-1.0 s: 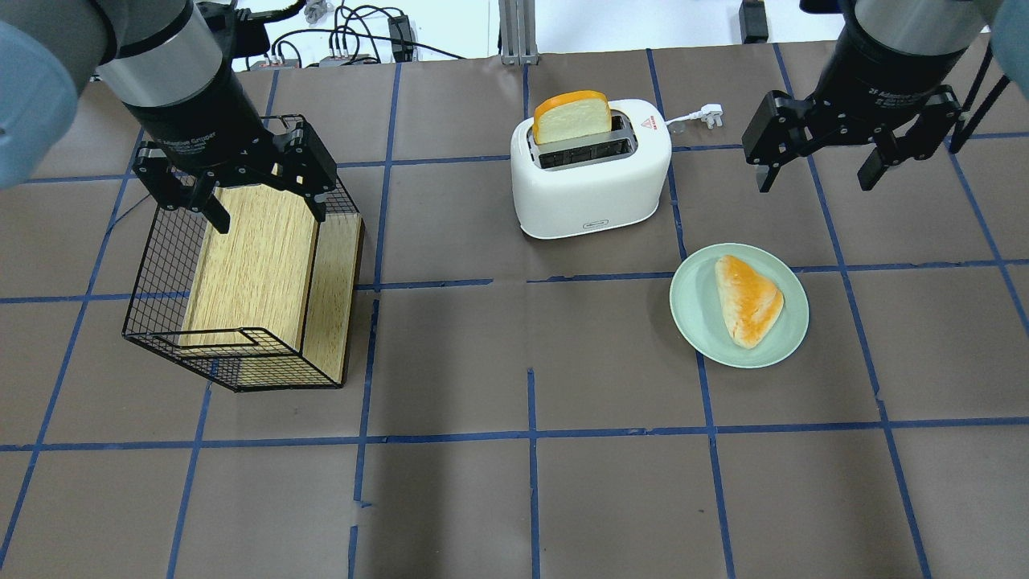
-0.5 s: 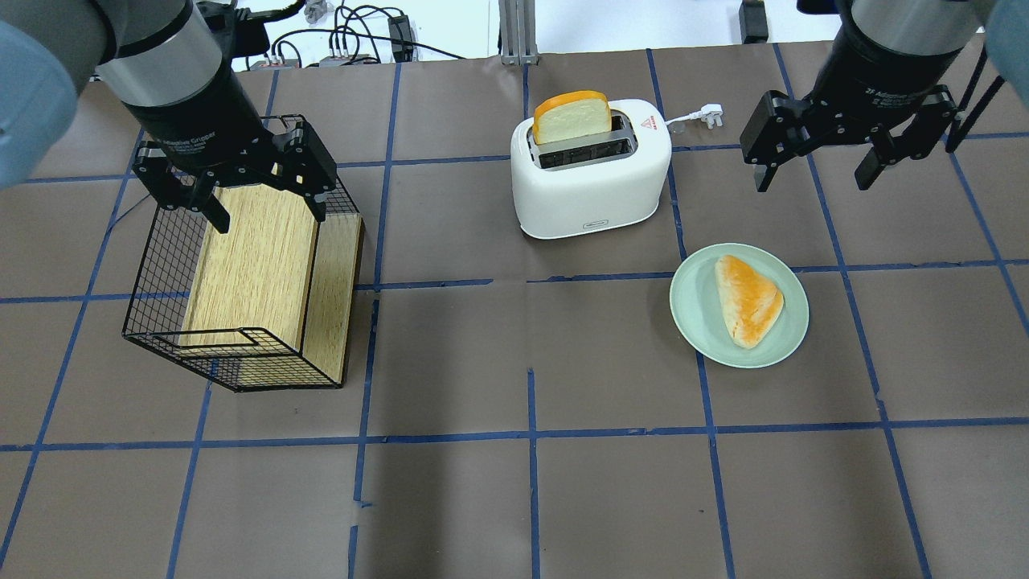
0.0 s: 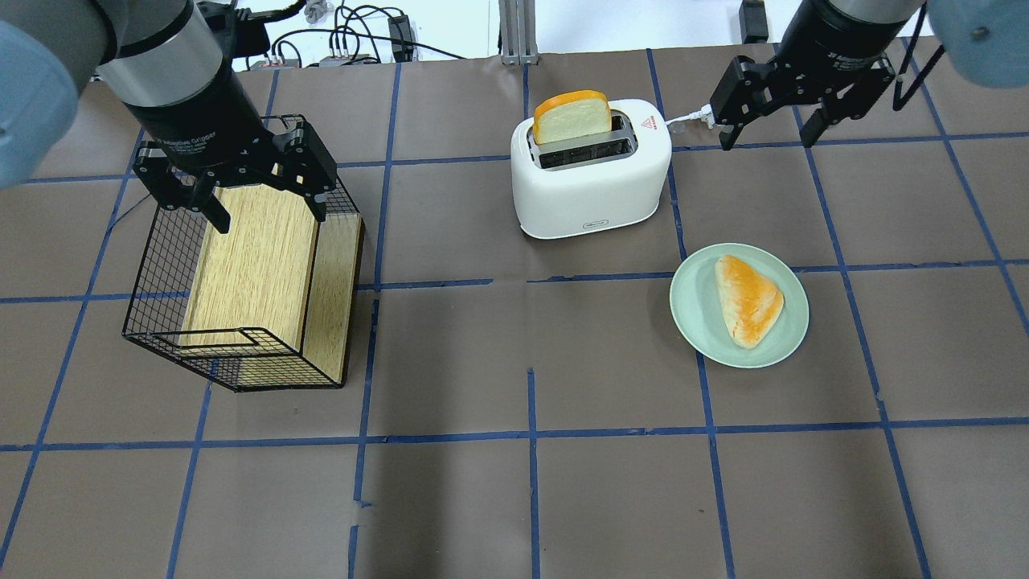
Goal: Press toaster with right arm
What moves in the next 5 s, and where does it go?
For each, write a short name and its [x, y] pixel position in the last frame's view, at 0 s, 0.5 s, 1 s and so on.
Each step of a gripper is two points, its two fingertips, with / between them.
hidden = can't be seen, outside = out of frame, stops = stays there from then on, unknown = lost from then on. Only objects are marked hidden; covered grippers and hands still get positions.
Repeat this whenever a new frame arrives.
robot's right gripper: [725, 143]/[801, 141] [723, 109]/[756, 105] [724, 98]/[724, 98] [694, 94]/[694, 94] [678, 101]/[679, 101] [676, 117]/[676, 117] [677, 133]/[677, 133] [676, 145]/[676, 145] [674, 157]/[674, 157] [682, 151]/[684, 151] [699, 112]/[733, 109]

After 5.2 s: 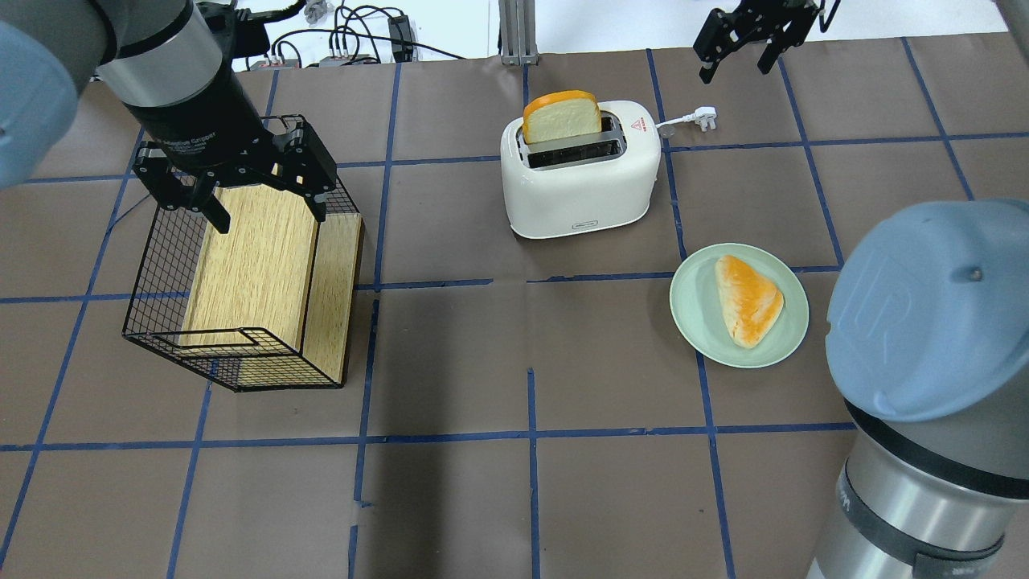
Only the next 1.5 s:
robot's right gripper: [707, 79]/[761, 71] [724, 35]/[793, 15] [732, 98]/[809, 79] [751, 160]/[831, 141]

